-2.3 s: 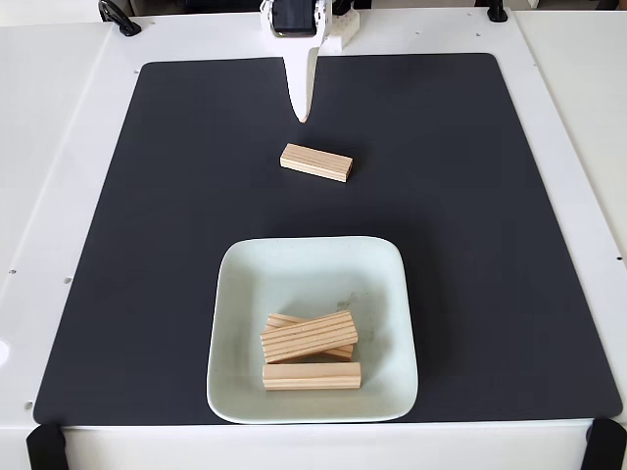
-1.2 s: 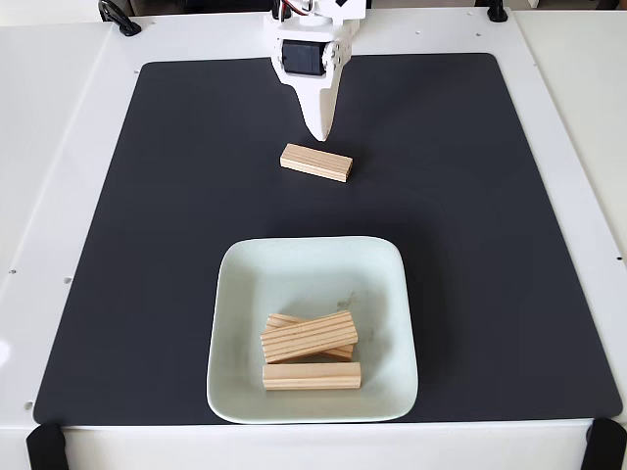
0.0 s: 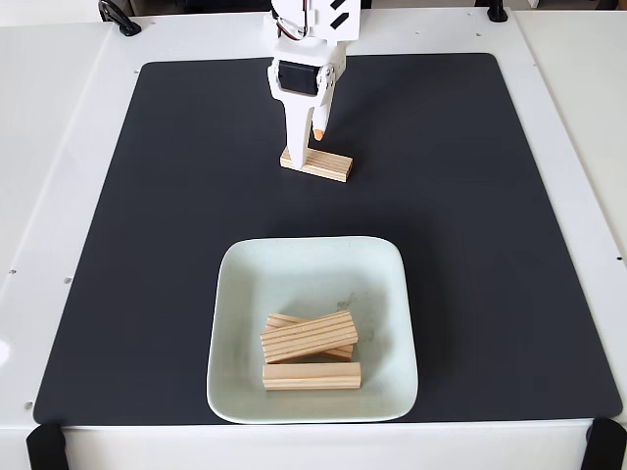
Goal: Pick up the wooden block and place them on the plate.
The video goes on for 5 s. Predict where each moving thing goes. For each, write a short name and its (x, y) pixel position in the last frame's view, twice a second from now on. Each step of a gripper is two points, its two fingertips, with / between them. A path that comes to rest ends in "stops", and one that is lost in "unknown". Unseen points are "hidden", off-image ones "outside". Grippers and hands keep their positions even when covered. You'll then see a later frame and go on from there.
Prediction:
wooden block: (316, 163) (316, 163) (316, 163) (321, 172) (304, 53) hidden hidden (335, 263) (304, 264) (302, 274) (300, 283)
gripper: (316, 140)/(299, 166) (313, 153)/(294, 180) (315, 158)/(301, 180) (321, 168)/(315, 177) (291, 72)/(287, 60) outside (300, 195)/(297, 198) (332, 263)/(332, 274) (297, 263)/(296, 274) (291, 266)/(290, 277) (291, 265)/(284, 313)

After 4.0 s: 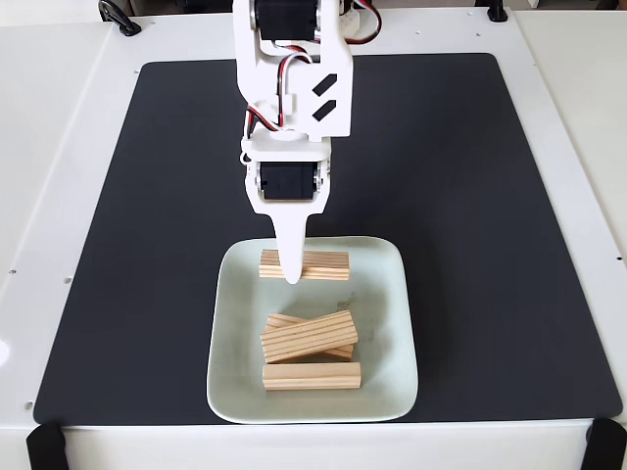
wooden block: (304, 264) (302, 274) (300, 283) (299, 292) stops
gripper: (297, 263)/(296, 274) (291, 266)/(290, 277) (291, 265)/(284, 313) (294, 265)/(287, 314) (293, 265)/(287, 314) (290, 218)/(282, 250) (311, 145)/(311, 138) (332, 8)/(332, 8) outside outside outside

